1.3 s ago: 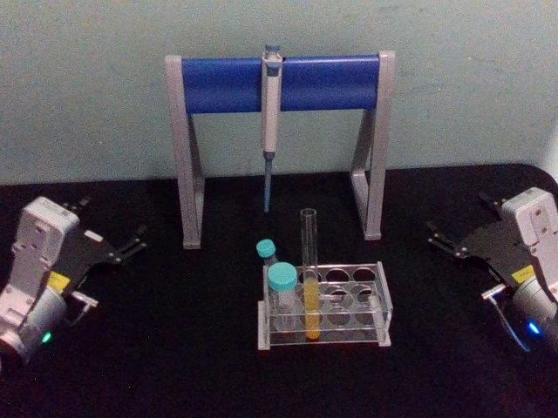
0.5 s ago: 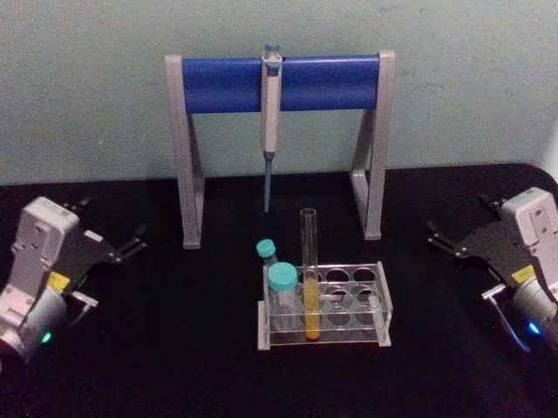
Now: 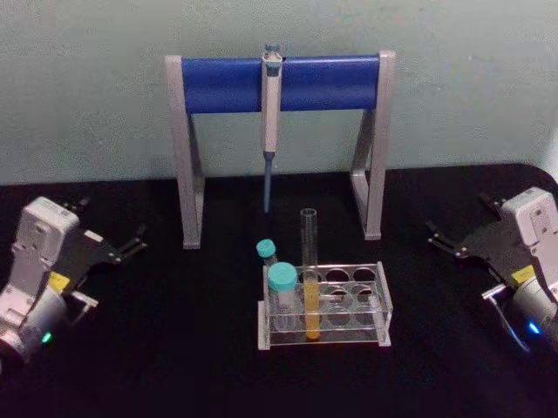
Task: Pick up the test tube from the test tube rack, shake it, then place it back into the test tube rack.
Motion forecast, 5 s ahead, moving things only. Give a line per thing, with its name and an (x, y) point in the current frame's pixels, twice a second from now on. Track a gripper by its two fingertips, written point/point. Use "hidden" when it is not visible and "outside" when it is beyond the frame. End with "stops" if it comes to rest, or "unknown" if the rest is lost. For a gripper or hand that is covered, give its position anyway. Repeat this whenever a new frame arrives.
robot's right gripper: (433, 223)/(483, 196) (433, 223)/(483, 196) (433, 223)/(483, 196) (434, 227)/(484, 199) (421, 247)/(472, 219) (365, 260)/(408, 228) (316, 266)/(354, 232) (300, 263)/(337, 231) (294, 257)/(331, 226) (294, 257)/(331, 227) (296, 254)/(327, 229)

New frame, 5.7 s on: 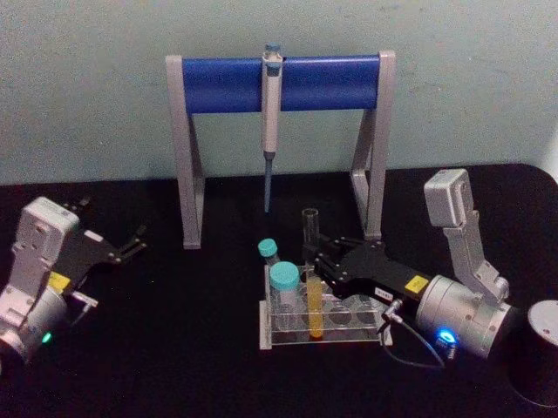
glass test tube with orange liquid: (313, 273) (313, 273) (313, 271) (318, 262) (327, 217) (336, 183) (355, 176) (370, 213) (324, 206) (342, 185) (335, 191)
robot's right gripper: (309, 245)/(318, 238) (309, 245)/(318, 238) (310, 243)/(319, 235) (315, 241)/(324, 232) (329, 191)/(339, 182) (340, 155)/(351, 147) (351, 154)/(362, 146) (372, 185)/(382, 178) (326, 179)/(335, 171) (345, 161)/(355, 153) (369, 174)/(379, 167)

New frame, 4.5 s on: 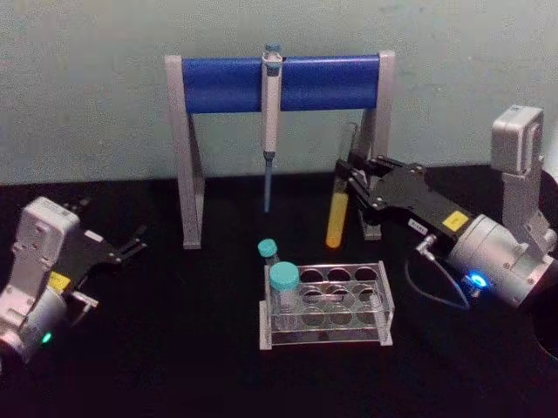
glass test tube with orange liquid: (342, 185) (335, 191) (328, 197) (331, 202) (349, 205) (358, 214) (333, 194) (342, 174) (345, 176) (344, 184) (336, 215)
robot's right gripper: (345, 161)/(355, 153) (369, 174)/(379, 167) (333, 200)/(342, 192) (331, 163)/(341, 156) (355, 159)/(365, 152) (357, 190)/(367, 182) (334, 164)/(344, 156) (347, 152)/(358, 144) (348, 152)/(359, 145) (346, 159)/(357, 151) (337, 195)/(346, 185)

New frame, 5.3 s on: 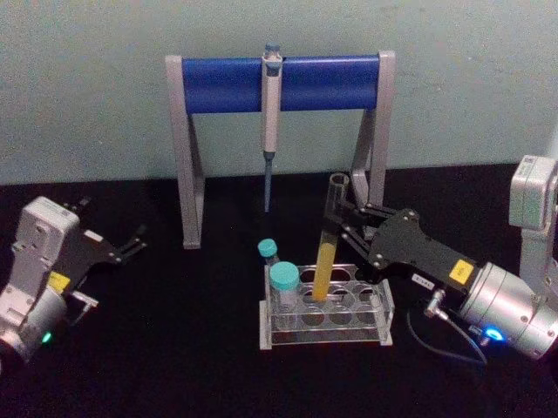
glass test tube with orange liquid: (330, 237) (328, 246) (324, 245) (319, 248) (317, 263) (317, 271) (318, 277) (315, 277) (310, 274) stops
robot's right gripper: (331, 214)/(340, 204) (329, 223)/(337, 213) (325, 223)/(333, 213) (319, 227)/(328, 218) (315, 241)/(324, 232) (316, 252)/(324, 243) (316, 256)/(325, 247) (317, 257)/(325, 248) (311, 261)/(328, 244) (303, 270)/(336, 236) (301, 266)/(337, 228)

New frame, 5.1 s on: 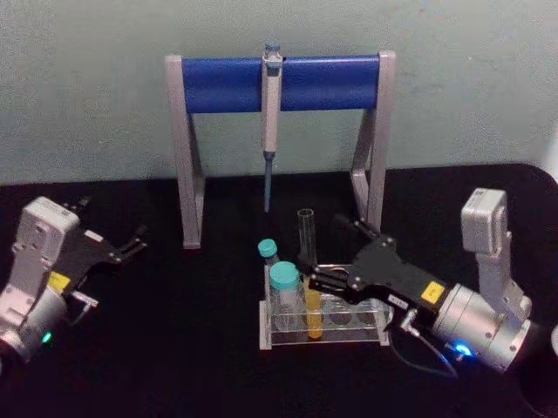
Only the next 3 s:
robot's right gripper: (302, 256)/(338, 217) (367, 173)/(421, 144) (412, 210)/(469, 195) (406, 256)/(458, 244) (403, 267)/(454, 255) stops

